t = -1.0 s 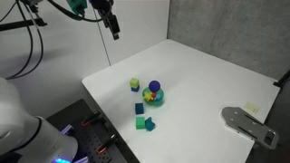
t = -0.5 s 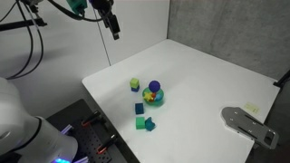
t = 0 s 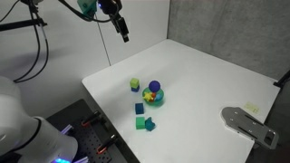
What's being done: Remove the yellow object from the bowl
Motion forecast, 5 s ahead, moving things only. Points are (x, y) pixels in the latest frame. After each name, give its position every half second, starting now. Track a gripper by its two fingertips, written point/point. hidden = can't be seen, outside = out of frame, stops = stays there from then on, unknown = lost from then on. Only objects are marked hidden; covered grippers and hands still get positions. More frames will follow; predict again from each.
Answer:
gripper: (126, 42)/(120, 34) (139, 53)/(134, 46) (146, 67)/(140, 61) (149, 76)/(142, 68) (149, 76)/(142, 68) (149, 79)/(142, 71) (151, 86)/(143, 77) (152, 93)/(144, 85) (149, 99)/(142, 91) (151, 100)/(144, 91) (150, 99)/(145, 94)

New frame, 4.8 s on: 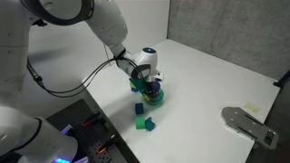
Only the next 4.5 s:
yellow spiky toy: (148, 97) (148, 95) (153, 93) (160, 91) (166, 88) (173, 104) (177, 114) (182, 125) stops
gripper: (151, 100)/(144, 92) (150, 98)/(146, 93) (149, 88)/(145, 85) (154, 82)/(151, 79) (168, 92)/(165, 87) (174, 108)/(171, 102) (176, 112)/(170, 102) (171, 106)/(164, 94) (162, 94)/(154, 83) (155, 78)/(145, 68)

